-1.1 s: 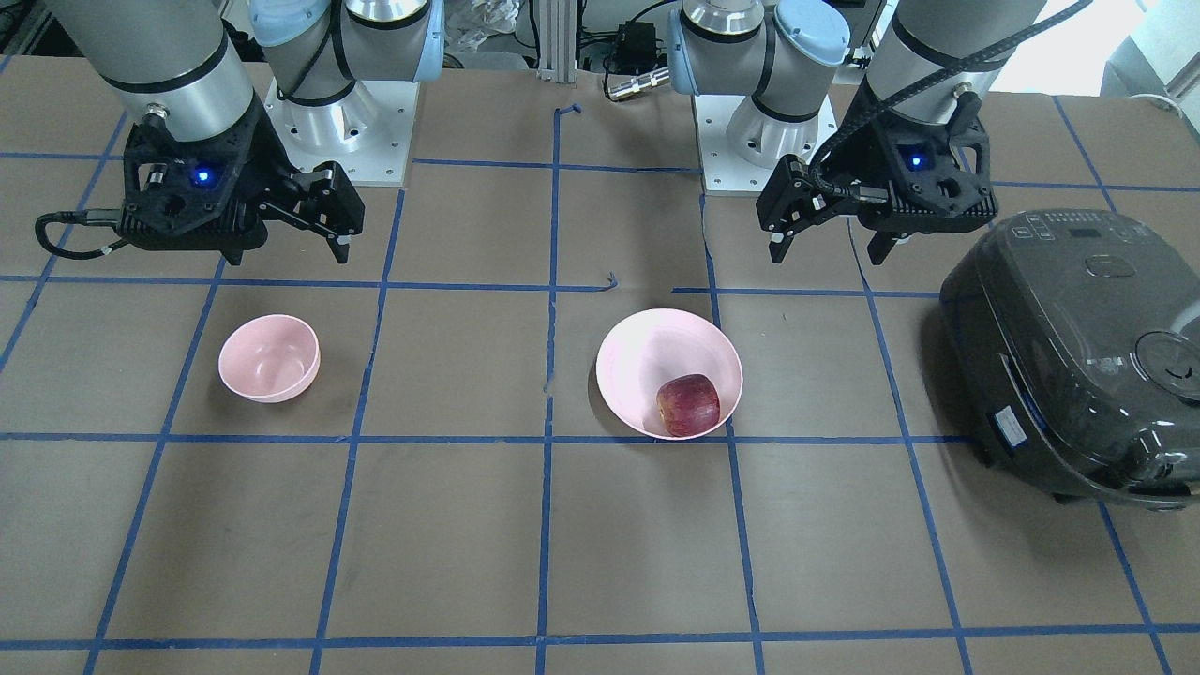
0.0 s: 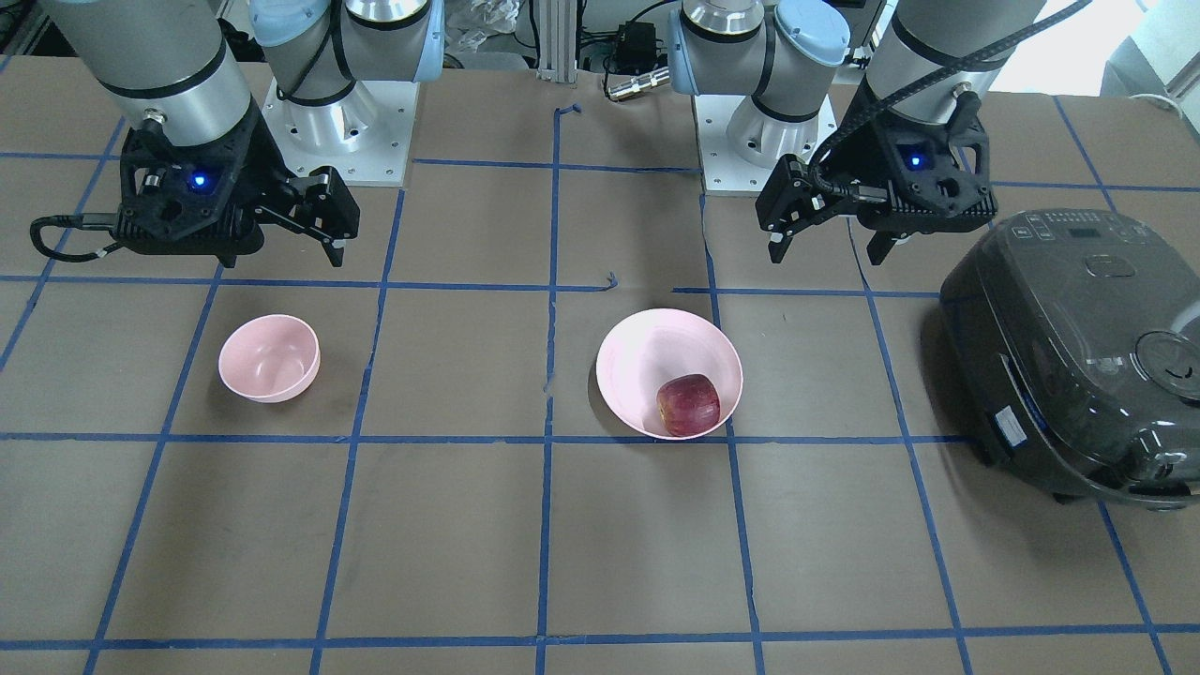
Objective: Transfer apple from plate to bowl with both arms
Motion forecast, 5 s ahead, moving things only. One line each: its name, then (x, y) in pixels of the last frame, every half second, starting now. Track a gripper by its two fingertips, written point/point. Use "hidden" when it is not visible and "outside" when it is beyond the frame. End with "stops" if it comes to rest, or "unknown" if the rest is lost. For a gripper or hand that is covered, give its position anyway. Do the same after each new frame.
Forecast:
small pink bowl: (268, 358) (268, 358) (268, 358) (268, 358) (268, 358) (268, 358) (268, 358) (268, 358) (314, 363) (368, 370) (422, 376)
robot's left gripper: (867, 259)/(777, 258) (868, 259)/(778, 258) (866, 254)/(776, 252) (867, 249)/(776, 247) (863, 254)/(773, 252) (858, 268)/(769, 267) (804, 326)/(721, 324) (757, 370)/(687, 378) (725, 395)/(665, 415) (702, 392)/(643, 411) (712, 398)/(660, 412)
robot's right gripper: (335, 258)/(238, 259) (335, 259)/(238, 260) (332, 259)/(235, 260) (332, 260)/(236, 261) (274, 285)/(179, 293) (213, 335)/(130, 350) (249, 361)/(177, 373) (264, 368)/(200, 380) (241, 376)/(230, 378) (261, 385)/(258, 385) (378, 385)/(376, 385)

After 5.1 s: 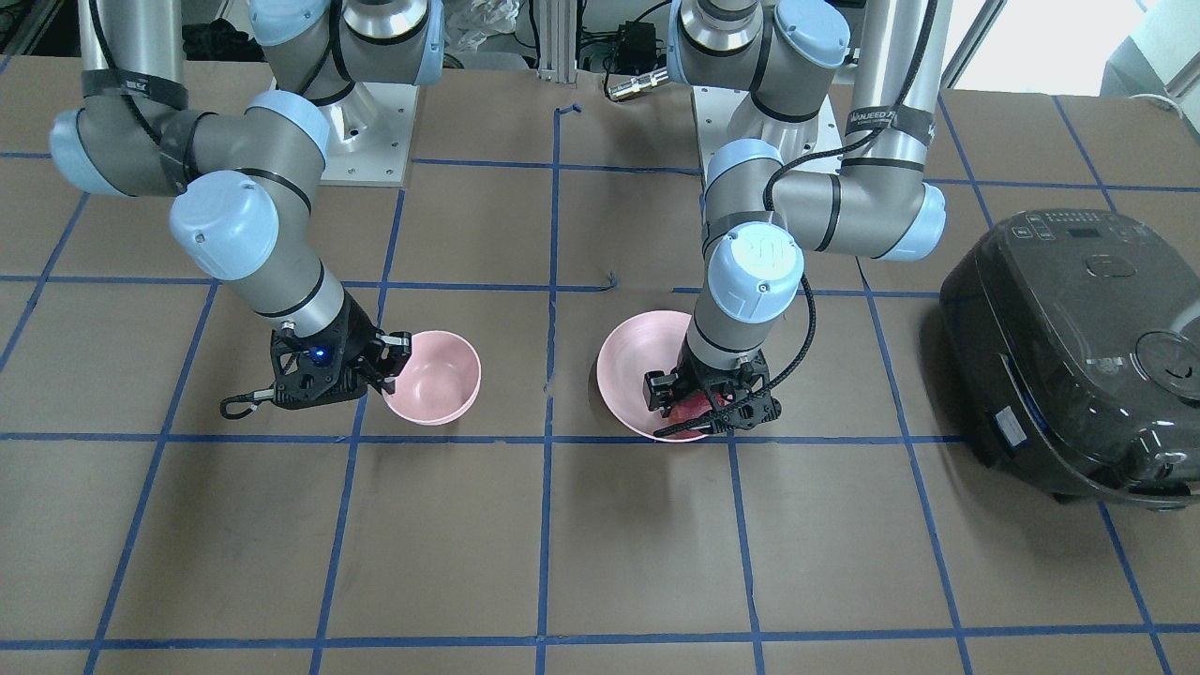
red apple: (688, 403) (690, 404) (686, 403) (602, 383) (548, 384) (495, 385) (441, 386) stops
robot's left gripper: (713, 399)/(665, 411) (724, 399)/(672, 407) (715, 396)/(660, 399) (631, 378)/(573, 376) (535, 362)/(477, 358) (481, 365)/(425, 361) (465, 375)/(409, 371) (467, 375)/(396, 368) (528, 390)/(452, 379) (686, 368)/(607, 361) (835, 272)/(743, 272)
robot's right gripper: (389, 385)/(387, 385) (406, 382)/(401, 383) (417, 378)/(380, 385) (395, 361)/(322, 366) (330, 310)/(243, 311) (305, 262)/(213, 261) (307, 254)/(214, 254) (305, 256)/(212, 255) (301, 250)/(207, 249) (302, 239)/(207, 237) (299, 234)/(203, 230)

